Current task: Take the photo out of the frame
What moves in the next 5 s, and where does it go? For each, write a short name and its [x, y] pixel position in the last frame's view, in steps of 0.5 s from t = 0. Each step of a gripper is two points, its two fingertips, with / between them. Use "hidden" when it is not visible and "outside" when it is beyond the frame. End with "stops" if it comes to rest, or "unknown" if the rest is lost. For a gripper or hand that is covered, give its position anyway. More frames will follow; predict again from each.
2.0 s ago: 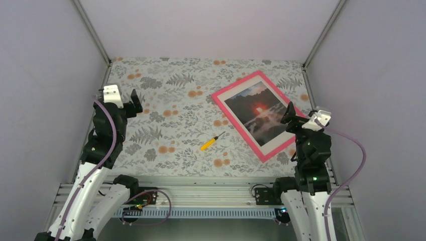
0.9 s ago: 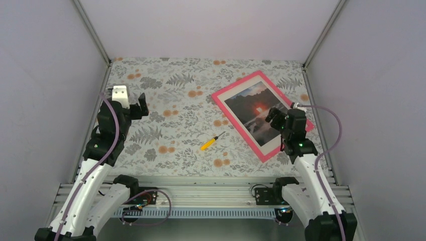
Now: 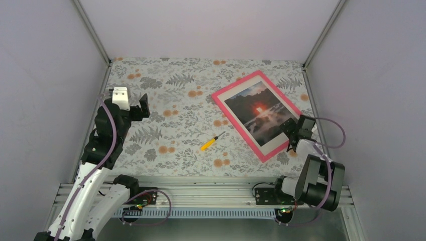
pink picture frame with photo: [262, 114] [258, 108] [248, 98] [226, 92] [219, 91] [219, 91] [218, 92] stops
robot's left gripper: [121, 95]/[146, 95] [121, 95]/[146, 95] [124, 95]/[149, 95] [127, 95]/[151, 96] [134, 95]/[157, 97] [150, 100]/[170, 99] [154, 116]/[172, 114] [157, 115]/[174, 112] [158, 119]/[175, 116] [163, 106]/[178, 105] [170, 106]/[179, 106]
robot's right gripper: [287, 123]/[299, 138] [284, 112]/[297, 125] [275, 97]/[289, 105] [249, 92]/[263, 94] [243, 100]/[258, 103] [243, 113]/[256, 116] [246, 113]/[252, 114] [251, 110]/[254, 111] [254, 105]/[257, 105] [248, 107]/[258, 107] [229, 115]/[241, 112]

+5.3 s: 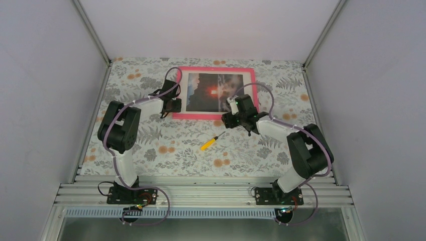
pink picture frame with photo: [216, 94] [216, 94] [216, 95] [216, 95] [215, 96] [213, 95] [213, 94] [212, 92] [212, 87] [194, 71] [204, 67]
robot's left gripper: [172, 105]/[178, 106] [174, 105]/[177, 105] [173, 106]/[177, 106] [174, 106]/[177, 106] [172, 105]/[176, 106] [169, 102]/[173, 102] [169, 101]/[173, 101] [166, 93]/[171, 93] [144, 80]/[161, 79] [134, 87]/[155, 85] [140, 96]/[161, 93]
robot's right gripper: [222, 119]/[234, 114] [212, 120]/[224, 110] [210, 119]/[222, 108] [209, 119]/[221, 107] [203, 127]/[213, 112] [206, 122]/[215, 108] [208, 115]/[214, 106] [209, 109]/[210, 107] [210, 102]/[211, 100] [204, 92]/[207, 90] [208, 85]/[211, 84]

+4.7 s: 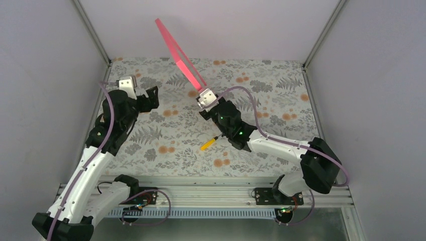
pink picture frame with photo: [187, 65] [215, 69] [216, 86] [202, 96] [187, 106] [181, 115] [178, 114] stops
robot's left gripper: [135, 90]/[156, 87] [144, 101]/[164, 98] [153, 110]/[172, 107] [156, 117]/[174, 113] [157, 119]/[175, 116] [166, 125]/[183, 124] [170, 128]/[187, 127] [172, 129]/[189, 130] [184, 135]/[201, 140] [206, 139]/[219, 149] [207, 143]/[214, 149]
robot's right gripper: [201, 92]/[204, 90] [218, 84]/[221, 83] [225, 92]/[227, 94] [216, 99]/[217, 102] [202, 106]/[203, 107] [199, 112]/[203, 115] [197, 111]/[204, 114] [202, 110]/[214, 112] [217, 120]/[231, 120] [236, 122]/[251, 124] [239, 124]/[255, 126]

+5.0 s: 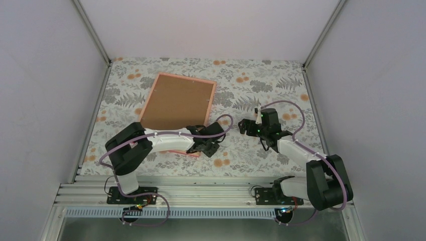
robot's left gripper: [207, 143]/[214, 149] [210, 146]/[212, 149] [212, 143]/[215, 146] [215, 133]/[218, 135] [217, 134]/[219, 136] [218, 135]/[220, 136] [212, 130]/[220, 135] [212, 132]/[222, 139] [217, 128]/[224, 134] [217, 131]/[223, 134] [218, 132]/[222, 134]
robot's right gripper: [239, 124]/[255, 126] [238, 124]/[254, 126] [233, 124]/[247, 125] [227, 123]/[235, 125] [223, 122]/[226, 123] [221, 122]/[221, 122] stops

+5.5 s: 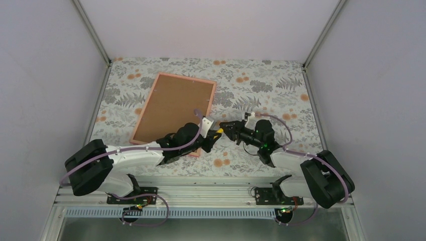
pink picture frame with photo: [177, 114] [177, 114] [177, 114] [177, 114] [177, 114] [180, 115] [185, 115] [190, 115] [194, 115] stops
yellow-handled screwdriver: [222, 130] [208, 125] [193, 120] [183, 120] [183, 121] [185, 123] [193, 126] [201, 128] [208, 130] [212, 130] [216, 130]
robot's left gripper: [219, 133]/[221, 134] [208, 130]/[210, 131] [190, 124]/[192, 125] [180, 124]/[183, 125] [180, 126]/[182, 126] [182, 127]/[184, 127] [185, 131]/[187, 132] [196, 135]/[199, 136] [204, 134]/[206, 135] [208, 135]/[210, 136] [211, 134]/[213, 135]
robot's right gripper: [220, 124]/[220, 126] [220, 112]/[225, 117] [210, 120]/[219, 122] [194, 133]/[206, 132] [198, 135]/[206, 133] [204, 134]/[209, 133] [217, 128]/[223, 127] [226, 128]/[232, 127] [226, 132]/[232, 131] [227, 132]/[230, 132] [227, 132]/[229, 132]

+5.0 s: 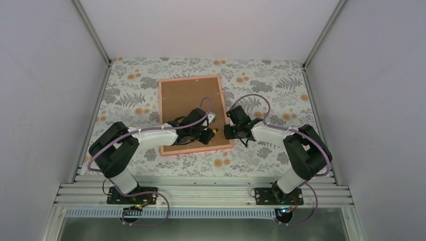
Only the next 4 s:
pink picture frame with photo: [194, 115] [194, 115] [192, 116] [192, 116] [192, 116] [193, 120] [194, 126] stops
yellow-handled screwdriver: [216, 130] [216, 131] [216, 127] [214, 125] [212, 128] [208, 128] [204, 125] [203, 118] [208, 112]
robot's left gripper: [212, 134]/[214, 135] [213, 134]/[215, 135] [213, 131]/[215, 132] [211, 129]/[214, 130] [208, 133]/[210, 134] [203, 132]/[206, 133] [200, 130]/[202, 131] [200, 121]/[202, 121] [205, 115]/[207, 115]
robot's right gripper: [227, 132]/[228, 132] [227, 132]/[228, 132] [226, 132]/[227, 132] [226, 132]/[227, 132] [226, 132]/[227, 132] [228, 136]/[229, 136] [227, 137]/[233, 136] [221, 116]/[227, 116] [221, 113]/[225, 113]

